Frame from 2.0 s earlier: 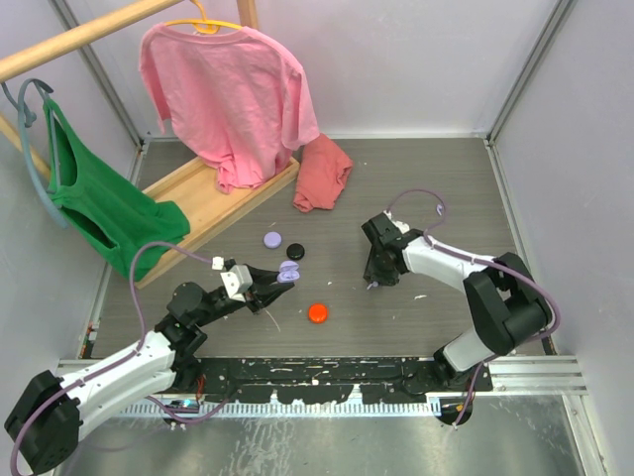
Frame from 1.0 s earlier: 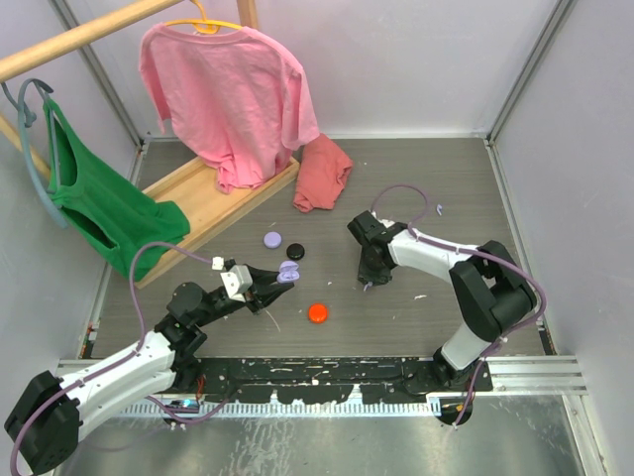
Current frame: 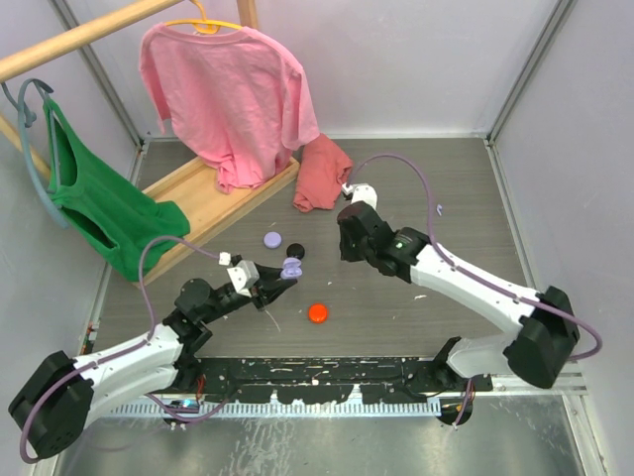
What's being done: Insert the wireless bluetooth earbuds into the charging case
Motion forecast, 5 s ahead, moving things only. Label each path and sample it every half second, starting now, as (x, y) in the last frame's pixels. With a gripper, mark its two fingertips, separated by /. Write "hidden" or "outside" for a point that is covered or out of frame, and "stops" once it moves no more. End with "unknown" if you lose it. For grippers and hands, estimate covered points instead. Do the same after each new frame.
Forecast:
purple charging case: (291, 269) (285, 260) (281, 257) (280, 258) (280, 258) (280, 259) (281, 259) (283, 260) (281, 263) (279, 267) (278, 270)
robot's left gripper: (292, 271)/(295, 278) (286, 261)/(290, 267) (284, 258)/(288, 265) (284, 259)/(288, 266) (284, 260)/(288, 267) (284, 259)/(288, 266) (284, 259)/(288, 265) (285, 261)/(289, 267) (283, 265)/(287, 271) (282, 271)/(286, 277) (280, 272)/(284, 278)
robot's right gripper: (343, 246)/(349, 245) (321, 237)/(327, 234) (294, 251)/(299, 247) (284, 250)/(289, 246) (284, 251)/(289, 247) (281, 256)/(286, 252) (280, 261)/(290, 251) (292, 252)/(309, 240) (340, 235)/(360, 231) (391, 236)/(413, 238) (434, 241)/(454, 252)

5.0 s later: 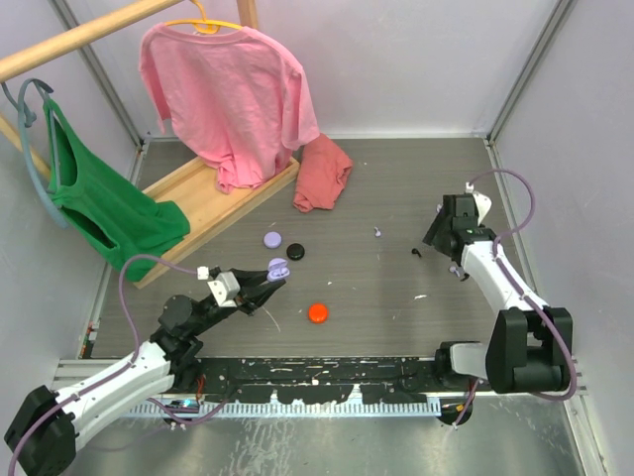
robot's right gripper: (433, 241)/(453, 251) (445, 256)/(465, 271) (439, 261)/(457, 275) (446, 269)/(459, 278) (449, 267)/(459, 274) (449, 267)/(454, 270) (421, 255)/(426, 257) (383, 238)/(389, 240) (336, 236)/(342, 235) (295, 251)/(300, 248) (274, 260)/(279, 256)

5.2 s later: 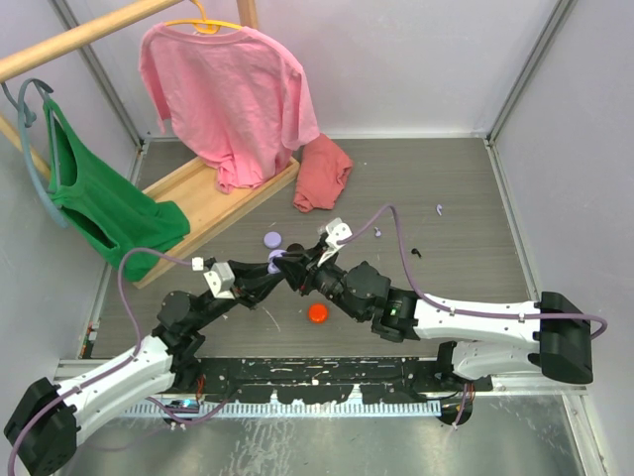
purple charging case: (277, 262) (278, 262) (281, 262) (287, 268) (295, 274) (296, 273) (292, 273) (277, 282) (276, 294) (287, 303) (287, 304)
robot's left gripper: (281, 263)/(285, 270) (282, 264)/(285, 270) (282, 264)/(286, 270) (290, 271)/(293, 277) (299, 277)/(301, 285) (300, 276)/(302, 283) (296, 273)/(299, 278) (275, 286)/(279, 286) (270, 306)/(275, 304) (283, 311)/(297, 306) (253, 307)/(283, 300)
robot's right gripper: (275, 258)/(281, 254) (273, 262)/(278, 258) (274, 266)/(292, 253) (288, 255)/(309, 234) (289, 272)/(301, 251) (291, 283)/(297, 262) (297, 284)/(304, 263) (310, 273)/(327, 255) (318, 275)/(338, 258) (323, 275)/(343, 258) (325, 274)/(347, 258)

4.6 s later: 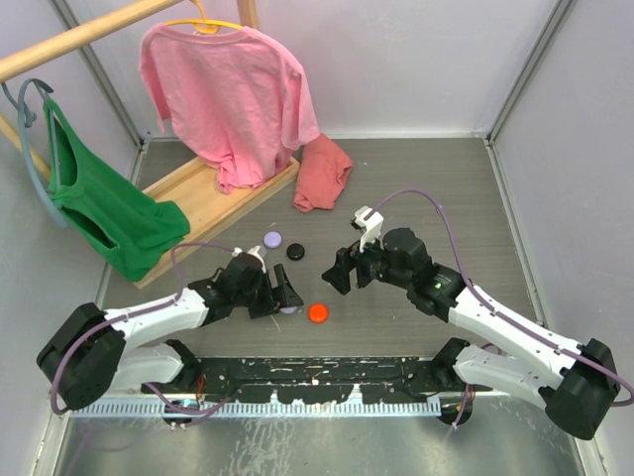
black charging case: (295, 252) (295, 252) hidden (295, 252) (295, 252) (302, 260) (303, 265) (303, 270) (304, 274) (311, 270) (315, 268)
robot's left gripper: (276, 310)/(300, 301) (251, 298)/(282, 292) (277, 250)/(307, 264) (283, 232)/(306, 250) (289, 242)/(305, 259) (296, 254)/(309, 270) (294, 262)/(305, 275) (297, 262)/(307, 272) (297, 269)/(307, 279) (304, 268)/(314, 280) (310, 266)/(319, 279)
robot's right gripper: (323, 275)/(344, 259) (328, 272)/(350, 257) (339, 267)/(365, 254) (340, 267)/(365, 254) (339, 268)/(365, 254) (339, 268)/(364, 255) (339, 269)/(364, 255) (339, 268)/(364, 255) (336, 265)/(362, 257) (327, 264)/(346, 260) (318, 266)/(332, 263)

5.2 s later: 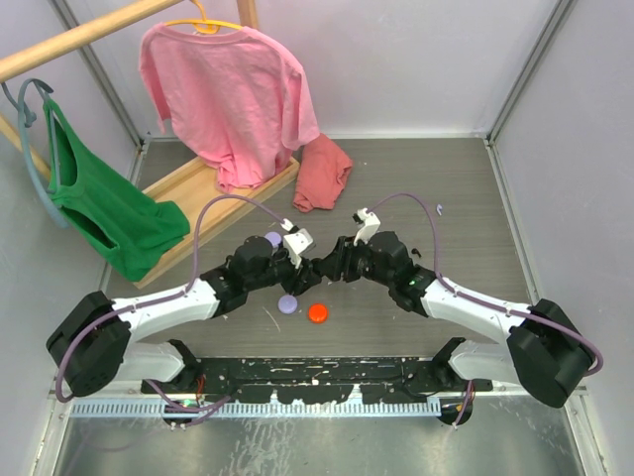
black charging case: (316, 268) (317, 265) (319, 262) (318, 264) (319, 266) (317, 268) (315, 268) (313, 270) (314, 276) (317, 281) (304, 271)
robot's left gripper: (311, 266)/(320, 278) (309, 264)/(320, 280) (308, 262)/(320, 283) (313, 257)/(319, 273) (320, 262)/(320, 272) (318, 268)/(318, 275) (320, 270)/(319, 277) (319, 274)/(319, 280) (319, 279)/(320, 285) (318, 285)/(319, 292) (304, 276)/(307, 282)
robot's right gripper: (317, 264)/(328, 262) (317, 263)/(323, 261) (321, 256)/(326, 253) (319, 262)/(323, 257) (319, 265)/(322, 259) (317, 268)/(320, 261) (316, 267)/(318, 260) (316, 270)/(318, 262) (318, 275)/(320, 266) (321, 267)/(327, 255) (342, 247)/(364, 235)

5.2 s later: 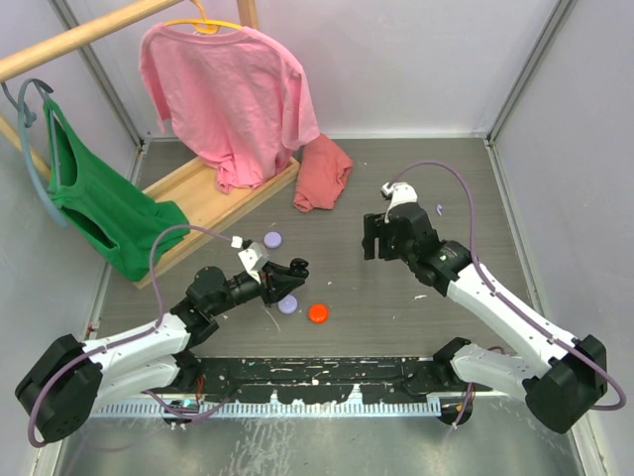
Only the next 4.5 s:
robot's right gripper: (365, 242)/(392, 237) (432, 252)/(459, 267) (480, 273)/(499, 297) (509, 305)/(515, 327) (504, 312)/(507, 324) (504, 312)/(506, 318) (505, 305)/(507, 311) (492, 294)/(494, 298) (443, 278)/(446, 281) (382, 276)/(386, 277)

